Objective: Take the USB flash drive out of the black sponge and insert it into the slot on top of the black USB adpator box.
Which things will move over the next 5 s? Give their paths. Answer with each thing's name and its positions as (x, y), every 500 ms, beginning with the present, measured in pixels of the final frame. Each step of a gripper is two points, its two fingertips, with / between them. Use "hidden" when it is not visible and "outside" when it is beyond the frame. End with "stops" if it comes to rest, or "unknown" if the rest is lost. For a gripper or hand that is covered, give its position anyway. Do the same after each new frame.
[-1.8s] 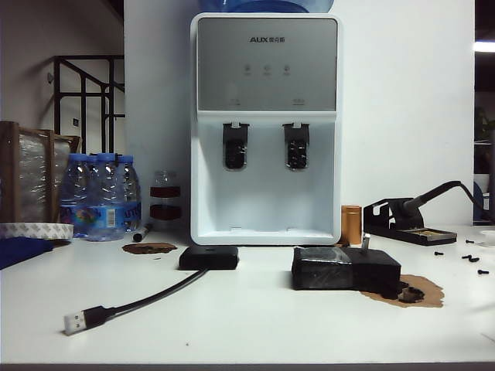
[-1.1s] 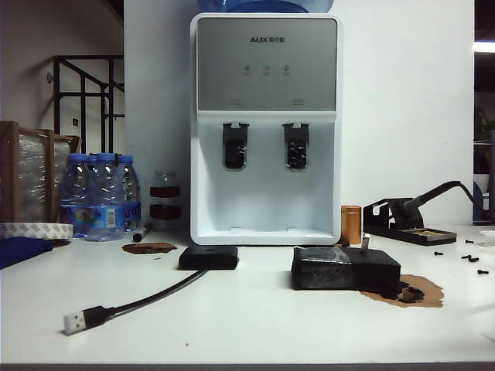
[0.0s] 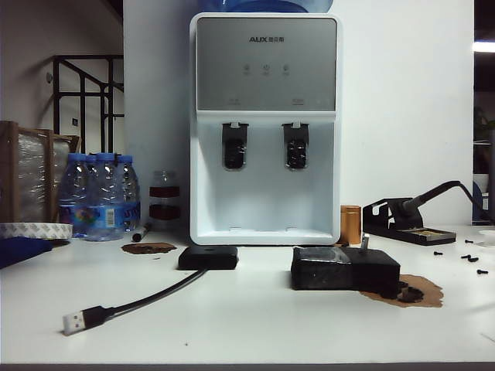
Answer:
robot's left gripper: outside (225, 132)/(225, 132) (316, 171)/(316, 171) (329, 220)/(329, 220) (335, 247)/(335, 247) stops
robot's right gripper: outside (362, 81)/(396, 81) (350, 168)/(384, 171) (354, 206)/(388, 209) (337, 228)/(371, 228) (347, 222)/(380, 224) (351, 226)/(385, 228) (355, 245)/(390, 247) (350, 243)/(383, 247) (360, 244)/(363, 244) (356, 212)/(359, 212)

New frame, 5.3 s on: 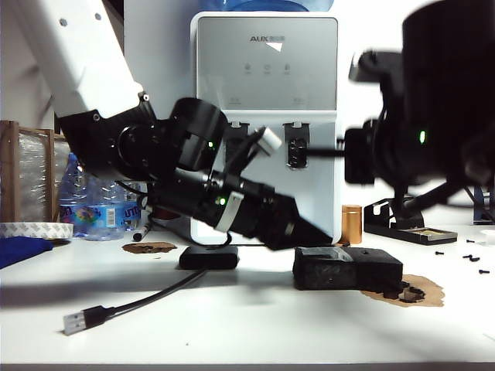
silver USB flash drive: hidden (355, 94) (362, 31) (261, 10) (216, 116) (213, 186) (218, 207) (210, 237) (205, 236) (213, 239) (207, 239)
robot's left gripper: (336, 240)/(336, 240) (300, 66)/(300, 66) (151, 51)/(151, 51) (72, 121)/(72, 121) (52, 140)/(52, 140) (52, 167)/(52, 167) (60, 184)/(60, 184) (83, 179)/(83, 179) (90, 179)/(90, 179) stops
robot's right gripper: (356, 163)/(359, 163) (347, 81)/(349, 82) outside outside (196, 114)/(196, 115) (189, 173)/(190, 173) (197, 206)/(198, 206) (185, 238)/(186, 237) (183, 232)/(184, 231) (191, 238)/(192, 237) (186, 237)/(187, 237)

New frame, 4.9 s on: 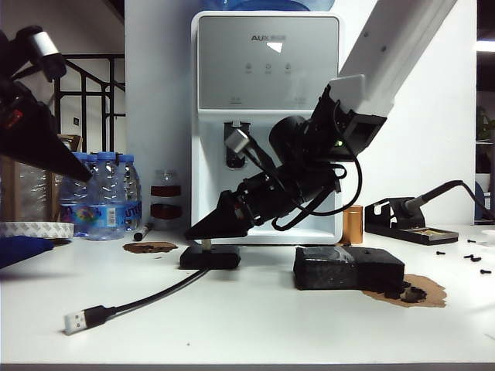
silver USB flash drive: (207, 240) (208, 239) (218, 239) (214, 236) (211, 237) stops
robot's right gripper: (185, 236)/(185, 236) (190, 239)/(191, 238) (198, 240)/(198, 240) (188, 231)/(189, 230) (191, 236)/(192, 235) (188, 233)/(189, 233) (188, 237)/(189, 236) (197, 239)/(197, 238) (191, 238)/(191, 237) stops

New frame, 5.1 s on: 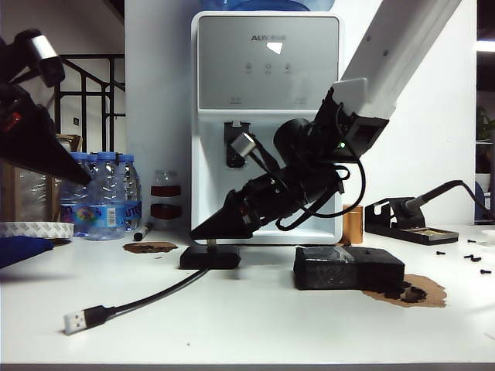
robot's left gripper: (91, 182)/(91, 182) (91, 183)/(91, 183) (93, 181)/(93, 181) (96, 178)/(96, 178) (99, 178)/(99, 178) (97, 189)/(97, 189) (97, 189)/(97, 189) (98, 189)/(98, 189) (98, 189)/(98, 189) (108, 167)/(108, 167) (107, 57)/(107, 57)
robot's right gripper: (190, 238)/(191, 237) (192, 239)/(192, 238) (194, 244)/(195, 244) (196, 255)/(197, 255) (198, 257)/(199, 257) (196, 260)/(201, 254) (198, 237)/(206, 235) (238, 174)/(240, 174) (266, 179)/(266, 179) (286, 122)/(287, 122) (333, 77)/(333, 77)

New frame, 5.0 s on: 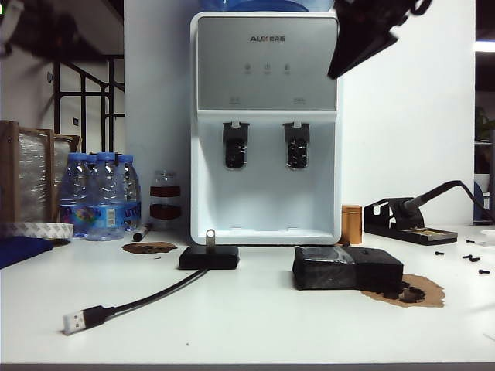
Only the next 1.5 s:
robot's left gripper: (106, 54)/(106, 54) outside outside unknown
robot's right gripper: (334, 76)/(334, 76) (411, 50)/(412, 50) (471, 48)/(472, 48) unknown

